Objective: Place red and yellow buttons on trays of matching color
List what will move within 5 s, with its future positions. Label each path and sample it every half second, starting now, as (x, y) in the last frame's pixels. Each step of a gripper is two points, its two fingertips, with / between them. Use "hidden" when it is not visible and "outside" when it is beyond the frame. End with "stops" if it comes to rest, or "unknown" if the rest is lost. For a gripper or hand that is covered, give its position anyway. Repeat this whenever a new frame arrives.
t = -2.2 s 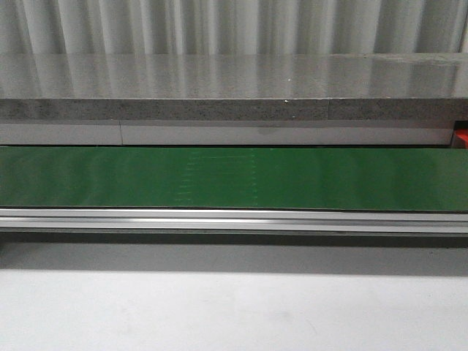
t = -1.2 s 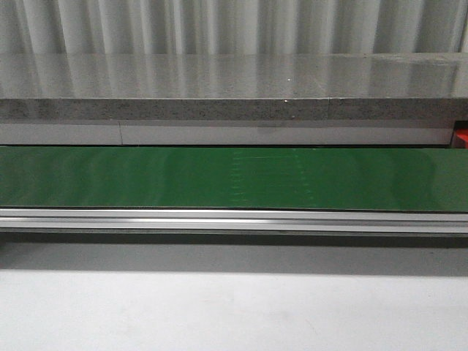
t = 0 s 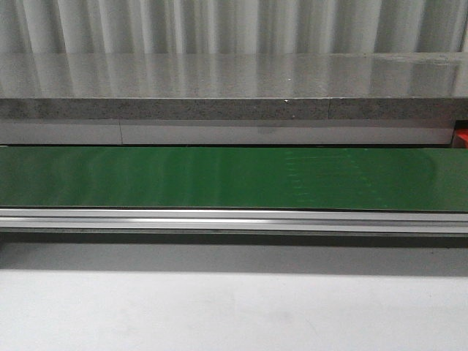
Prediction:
red mushroom push button: hidden hidden hidden hidden hidden hidden hidden hidden (1, 154) (14, 148) (38, 148)

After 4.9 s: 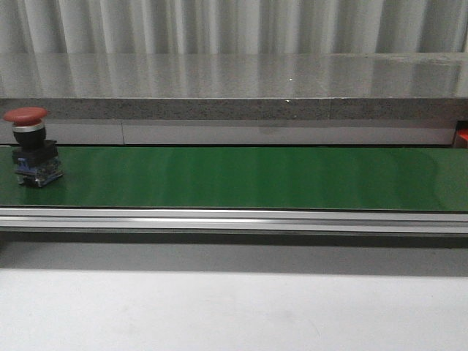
red mushroom push button: (34, 148) (58, 148) (81, 148) (106, 148) (134, 148) (162, 148) (188, 148) (215, 148) (240, 148) (265, 149) (291, 150)
yellow mushroom push button: hidden hidden hidden hidden hidden hidden (1, 147) (11, 146) (33, 146) (57, 146) (81, 146)
robot's right gripper: outside outside outside outside outside outside outside outside outside (349, 112)/(399, 108) (278, 127)/(321, 123)

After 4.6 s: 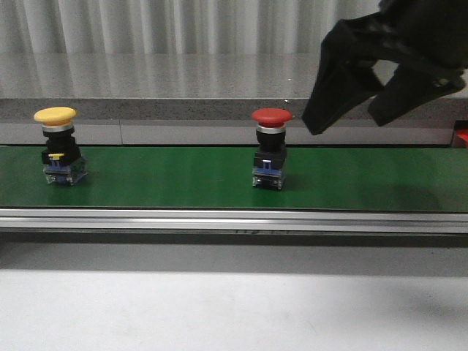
red mushroom push button: (271, 149) (296, 150) (391, 48) hidden hidden hidden hidden hidden hidden hidden hidden
yellow mushroom push button: (61, 146) (86, 146) (112, 146) (138, 146) (165, 146) (192, 146) (218, 147) (243, 147) (273, 147) (298, 147) (313, 147)
robot's right gripper: (324, 117)/(373, 113) (282, 130)/(314, 127) (381, 31)/(406, 34) outside outside outside outside outside (441, 51)/outside (310, 105)/(351, 104) (302, 145)/(324, 142)

